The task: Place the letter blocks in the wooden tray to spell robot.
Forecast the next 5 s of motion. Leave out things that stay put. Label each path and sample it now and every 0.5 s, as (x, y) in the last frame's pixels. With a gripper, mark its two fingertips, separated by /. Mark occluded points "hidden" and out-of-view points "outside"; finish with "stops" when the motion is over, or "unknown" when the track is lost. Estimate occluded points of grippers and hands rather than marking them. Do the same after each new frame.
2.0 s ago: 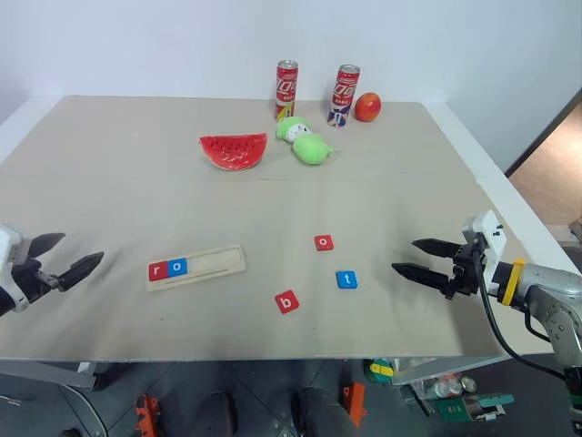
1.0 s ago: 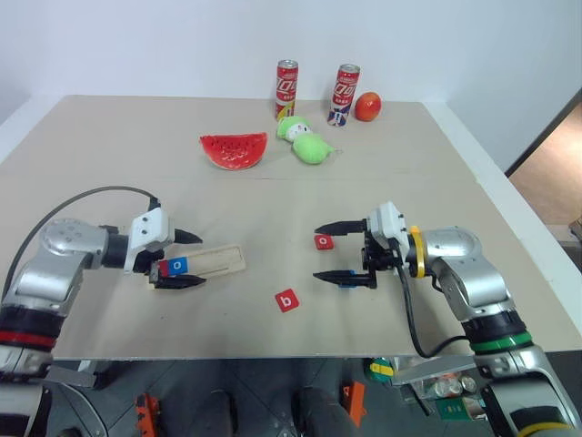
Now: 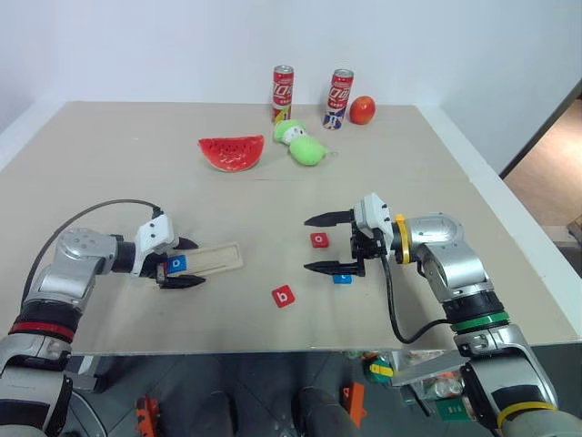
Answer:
wooden tray: (194, 264) (190, 263) (222, 263) (254, 262) (260, 262) stops
red letter r block: (157, 268) (155, 267) (186, 263) (218, 260) (226, 259) stops
blue letter o block: (176, 264) (173, 263) (205, 261) (236, 259) (244, 258) stops
left gripper: (199, 247)/(206, 280) (193, 247)/(201, 277) (225, 246)/(230, 277) (257, 246)/(259, 278) (261, 244)/(263, 279) (237, 264)/(248, 305) (225, 287)/(243, 329) (226, 295)/(246, 338) (229, 295)/(248, 339) (227, 294)/(246, 337) (223, 282)/(246, 320)
right gripper: (304, 223)/(303, 266) (304, 223)/(303, 265) (305, 223)/(304, 265) (307, 224)/(306, 265) (307, 232)/(306, 275) (286, 258)/(291, 303) (275, 269)/(282, 312) (273, 280)/(283, 323) (276, 290)/(275, 320) (278, 296)/(275, 317) (270, 276)/(268, 297)

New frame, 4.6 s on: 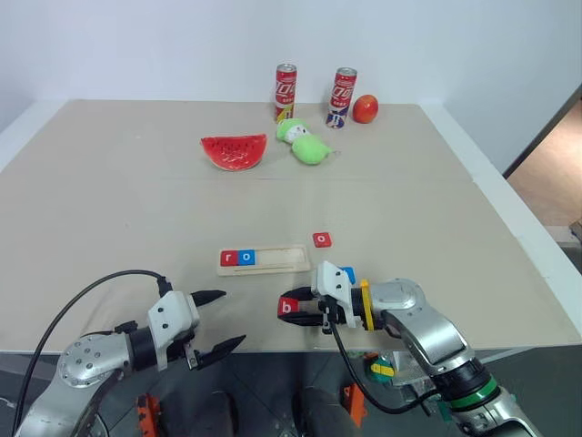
red letter b block: (288, 307) (275, 282) (263, 257) (259, 256) stops
left gripper: (226, 292)/(246, 335) (222, 279)/(246, 316) (217, 266)/(245, 297) (219, 262)/(249, 290) (219, 263)/(250, 290) (218, 266)/(249, 294) (218, 266)/(249, 294) (219, 264)/(249, 293) (217, 264)/(247, 292) (213, 264)/(243, 292) (212, 263)/(243, 291)
right gripper: (280, 296)/(276, 317) (268, 271)/(265, 292) (255, 247)/(254, 266) (251, 246)/(250, 265) (251, 247)/(250, 266) (250, 247)/(249, 265) (250, 247)/(249, 265) (251, 239)/(249, 262) (262, 224)/(254, 251) (273, 241)/(267, 251) (269, 255)/(267, 257)

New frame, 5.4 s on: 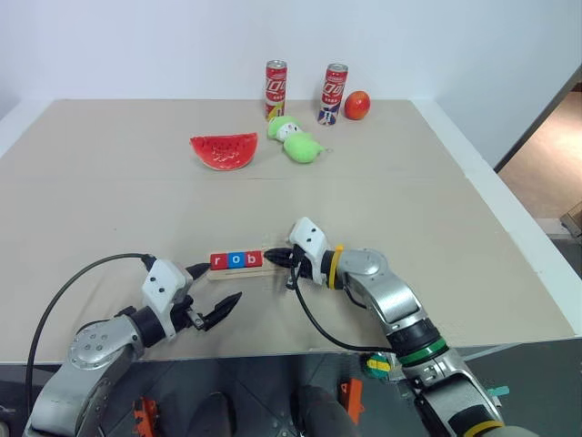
red letter o block: hidden (315, 239) (317, 240) (317, 240) (323, 250) stops
left gripper: (211, 263)/(242, 291) (233, 272)/(258, 307) (227, 264)/(257, 295) (234, 263)/(265, 296) (234, 269)/(263, 300) (236, 270)/(264, 302) (238, 271)/(265, 305) (235, 265)/(266, 296) (235, 262)/(265, 292) (236, 263)/(267, 293) (238, 266)/(268, 296)
right gripper: (265, 253)/(263, 256) (324, 208)/(309, 237) (323, 221)/(300, 227) (318, 230)/(303, 239) (326, 240)/(313, 250) (324, 234)/(317, 256) (321, 224)/(322, 260) (317, 233)/(319, 268) (320, 232)/(318, 265) stops

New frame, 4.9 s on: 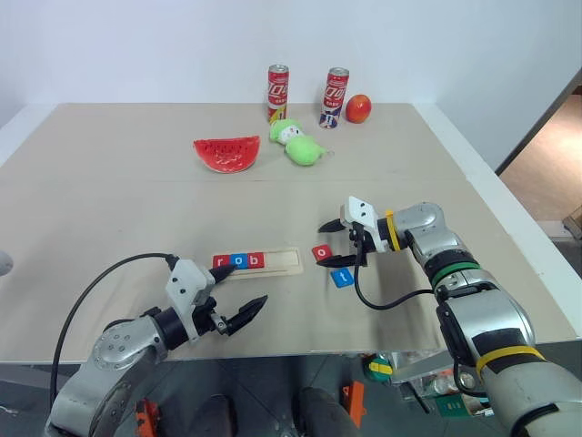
red letter o block: (322, 253) (322, 253) (319, 252) (320, 253) (320, 253) (321, 252) (322, 250) (326, 239) (326, 228) (287, 247) (277, 254)
right gripper: (317, 230)/(316, 263) (317, 230)/(316, 263) (316, 231)/(311, 262) (317, 233)/(313, 264) (317, 232)/(312, 263) (319, 231)/(313, 263) (319, 232)/(314, 264) (319, 229)/(311, 244) (320, 218)/(311, 233) (281, 237)/(270, 253) (272, 237)/(258, 257)

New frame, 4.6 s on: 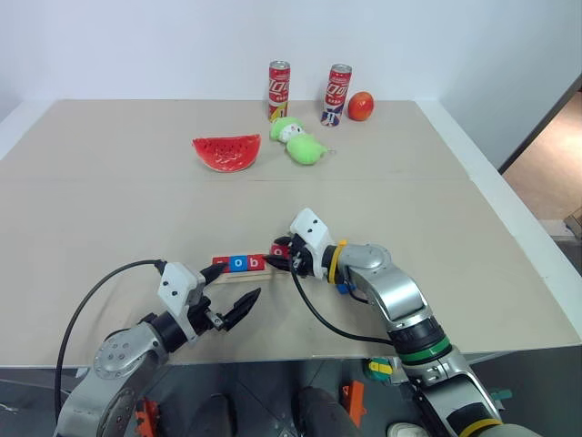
blue letter t block: (345, 284) (345, 284) (345, 284) (347, 284) (348, 284) (346, 283) (346, 286) (339, 320) (340, 323) stops
left gripper: (227, 262)/(261, 288) (228, 263)/(262, 288) (229, 264)/(262, 289) (231, 266)/(263, 292) (235, 275)/(263, 304) (247, 275)/(272, 310) (260, 306)/(270, 358) (257, 306)/(270, 356) (259, 308)/(272, 358) (257, 305)/(270, 356) (255, 302)/(268, 351)
right gripper: (274, 240)/(262, 257) (271, 236)/(256, 258) (268, 232)/(250, 259) (288, 208)/(265, 230) (338, 234)/(334, 239) (349, 252)/(348, 291) (334, 253)/(343, 291) (334, 263)/(346, 301) (343, 257)/(353, 297) (337, 266)/(321, 303) (335, 285)/(324, 325)

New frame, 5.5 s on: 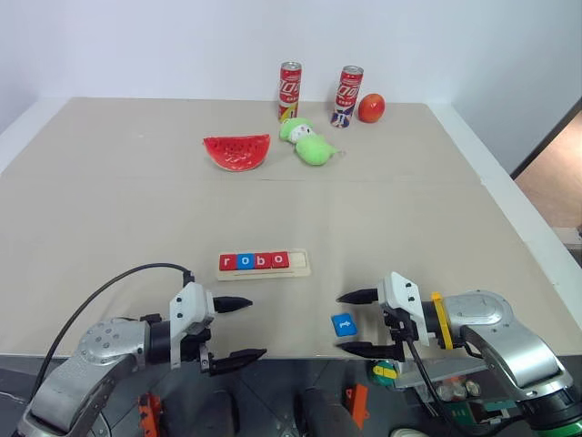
blue letter t block: (344, 324) (335, 317) (333, 288) (335, 258) (332, 268) (332, 272) (333, 271) (324, 267) (334, 255) stops
left gripper: (253, 302)/(267, 350) (252, 303)/(267, 351) (253, 299)/(268, 347) (251, 305)/(268, 352) (252, 301)/(268, 348) (250, 304)/(266, 351) (249, 303)/(266, 348) (248, 302)/(266, 347) (247, 300)/(266, 346) (245, 292)/(266, 336) (240, 275)/(267, 314)
right gripper: (336, 300)/(335, 345) (337, 308)/(334, 329) (335, 278)/(333, 298) (335, 248)/(337, 268) (344, 255)/(348, 283) (330, 254)/(331, 291) (327, 259)/(323, 282) (322, 258)/(311, 272) (335, 245)/(322, 257) (339, 237)/(328, 253) (335, 232)/(335, 261)

